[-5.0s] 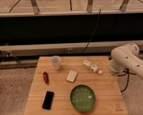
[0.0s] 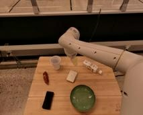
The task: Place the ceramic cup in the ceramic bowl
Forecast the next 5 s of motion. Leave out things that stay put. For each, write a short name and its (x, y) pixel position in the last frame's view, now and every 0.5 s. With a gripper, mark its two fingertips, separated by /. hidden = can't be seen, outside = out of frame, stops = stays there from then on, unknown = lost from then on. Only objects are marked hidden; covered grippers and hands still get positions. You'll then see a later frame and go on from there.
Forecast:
translucent white cup: (56, 63) (56, 63) (56, 63) (56, 63) (56, 63) (56, 63) (56, 63) (56, 63) (56, 63) (57, 63) (59, 64)
robot's right gripper: (75, 64)/(66, 52) (72, 63)/(63, 52) (70, 63)/(60, 53) (68, 64)/(58, 55) (67, 65)/(57, 56) (66, 67)/(56, 59) (66, 67)/(55, 60) (66, 68)/(55, 60) (66, 67)/(56, 61) (63, 66)/(58, 62) (61, 64)/(60, 63)

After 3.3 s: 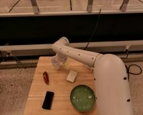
translucent white cup: (56, 63) (56, 63) (57, 63) (58, 64) (61, 64) (63, 65) (65, 67) (67, 69) (70, 70) (72, 72) (74, 74)
green ceramic bowl: (83, 98) (83, 98) (83, 98) (83, 98) (83, 98) (83, 98) (83, 99) (83, 100) (83, 100) (84, 101) (84, 101)
robot's right gripper: (66, 68)/(56, 60) (65, 67)/(56, 61) (65, 67)/(56, 61) (62, 64)/(60, 63) (63, 63)/(62, 62) (67, 63)/(66, 63) (70, 64)/(69, 63) (72, 65)/(71, 65) (75, 68)/(74, 67) (77, 70)/(76, 69) (80, 73)/(79, 72)

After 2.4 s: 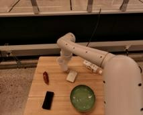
translucent white cup: (63, 64) (65, 66) (67, 68) (69, 70) (71, 72) (73, 74) (76, 76) (78, 78) (80, 80) (81, 81) (82, 81)
green ceramic bowl: (83, 98) (83, 99) (83, 99) (83, 100) (83, 101) (84, 101) (84, 102) (84, 102) (84, 103) stops
robot's right gripper: (65, 63)/(64, 63) (69, 64)/(68, 63) (72, 65)/(71, 65) (74, 67)/(73, 66) (77, 69)/(76, 68) (79, 72)/(78, 71) (81, 75)/(80, 74) (84, 80)/(83, 79) (84, 83)/(83, 82) (86, 85)/(85, 84) (83, 81)/(82, 80)

